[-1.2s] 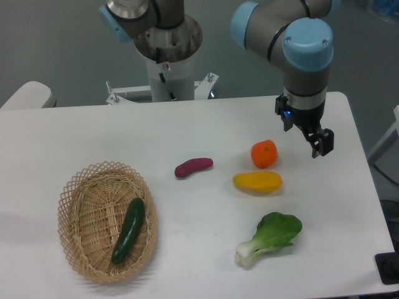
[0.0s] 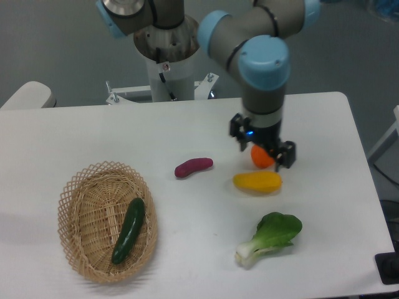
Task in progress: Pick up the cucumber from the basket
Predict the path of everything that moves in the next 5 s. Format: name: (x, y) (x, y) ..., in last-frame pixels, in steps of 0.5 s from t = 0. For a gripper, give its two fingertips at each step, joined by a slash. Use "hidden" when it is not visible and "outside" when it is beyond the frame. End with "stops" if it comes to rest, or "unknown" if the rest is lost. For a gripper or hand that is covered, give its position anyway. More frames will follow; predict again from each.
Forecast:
dark green cucumber: (128, 230) (128, 230) (128, 230) (128, 230) (128, 230) (128, 230) (128, 230) (128, 233) (138, 234) (197, 215) (281, 180)
gripper: (279, 167)/(247, 148) (226, 175)/(191, 163) (167, 195)/(130, 188) (143, 217)/(109, 207) (143, 225)/(111, 215) (144, 228)/(113, 218) (145, 230)/(118, 221) (135, 230)/(127, 227) (134, 233)/(126, 230) (201, 214)/(192, 210) (296, 178)/(286, 173)

